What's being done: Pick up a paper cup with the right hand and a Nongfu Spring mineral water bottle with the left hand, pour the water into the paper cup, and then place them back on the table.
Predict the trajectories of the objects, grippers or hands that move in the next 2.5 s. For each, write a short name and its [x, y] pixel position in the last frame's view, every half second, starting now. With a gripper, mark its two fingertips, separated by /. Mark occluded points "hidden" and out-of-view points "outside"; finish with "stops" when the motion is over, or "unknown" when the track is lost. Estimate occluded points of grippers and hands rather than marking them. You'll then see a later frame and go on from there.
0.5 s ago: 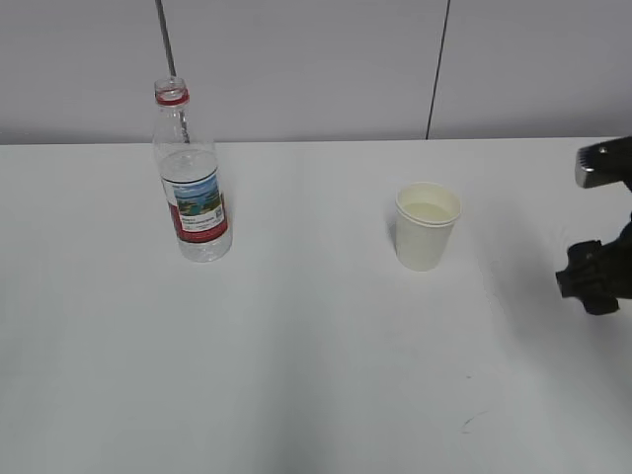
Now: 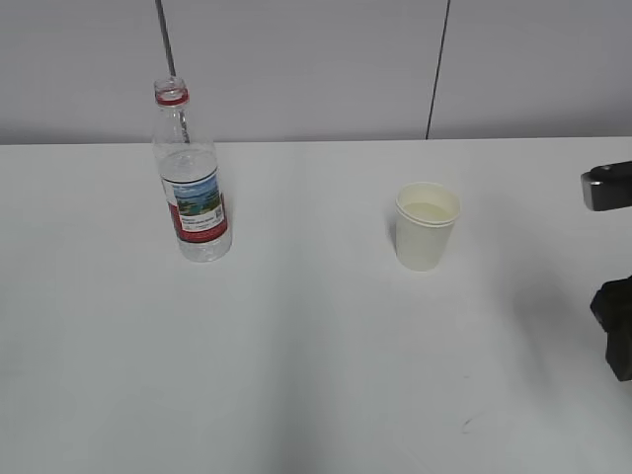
robot's right gripper: [620, 358]/outside [611, 338]/outside outside outside stops

